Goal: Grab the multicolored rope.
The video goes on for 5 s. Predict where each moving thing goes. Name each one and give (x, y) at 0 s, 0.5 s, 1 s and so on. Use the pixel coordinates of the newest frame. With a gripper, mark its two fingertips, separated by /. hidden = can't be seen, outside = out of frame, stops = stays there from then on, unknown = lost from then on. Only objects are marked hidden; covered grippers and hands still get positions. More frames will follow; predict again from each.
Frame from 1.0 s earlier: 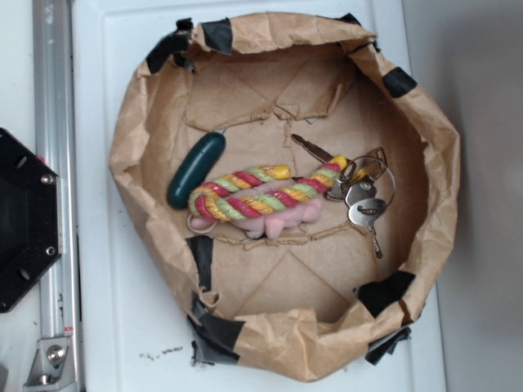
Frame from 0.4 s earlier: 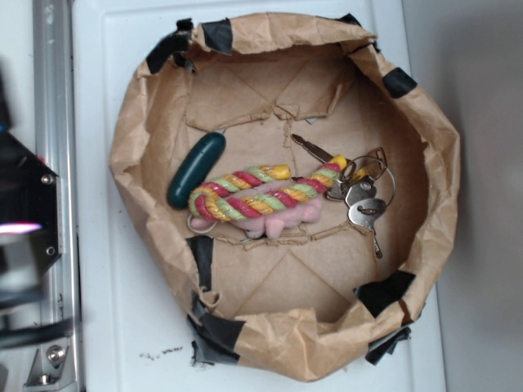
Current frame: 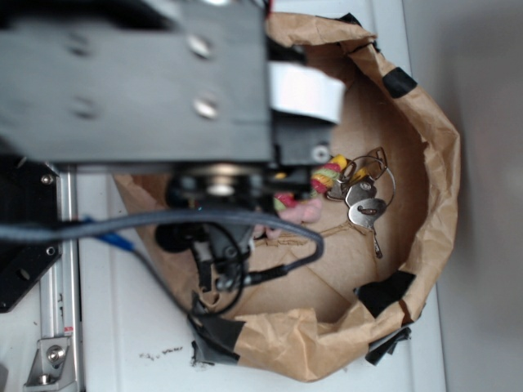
multicolored twisted rope: (258, 192) (258, 192) (257, 192) (274, 183) (282, 178) (282, 178) (280, 179) (273, 182) (290, 179) (291, 173) (290, 172)
pink plush toy: (266, 209) (266, 208) (266, 207) (278, 204) (285, 202) (285, 202) (285, 202) (288, 198) (299, 189) (301, 183) (299, 182)
black robot gripper: (195, 147)/(195, 206) (195, 164)/(193, 218) (196, 173)/(195, 224) (227, 163)/(223, 210) (240, 147)/(234, 186) (233, 146)/(225, 191) (230, 176)/(217, 226) (240, 185)/(232, 235) (269, 174)/(263, 224) (271, 162)/(268, 213) (263, 156)/(261, 210)

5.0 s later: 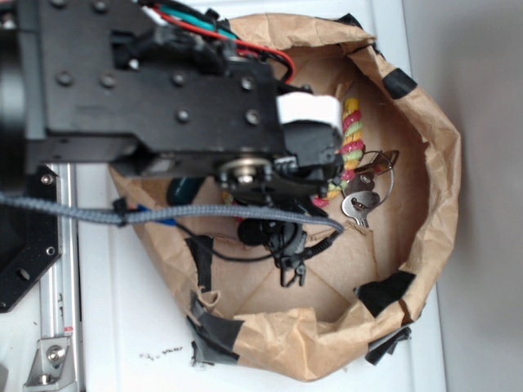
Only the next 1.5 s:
multicolored twisted rope: (290, 172) (292, 174) (299, 181) (310, 187)
pink plush toy: (299, 182) (300, 182) (307, 184) (319, 179)
metal keys on ring: (355, 177) (356, 177) (358, 176) (366, 171)
black robot gripper: (263, 156)/(261, 210) (277, 172)/(274, 227) (293, 186)/(287, 242) (301, 194)/(293, 243)

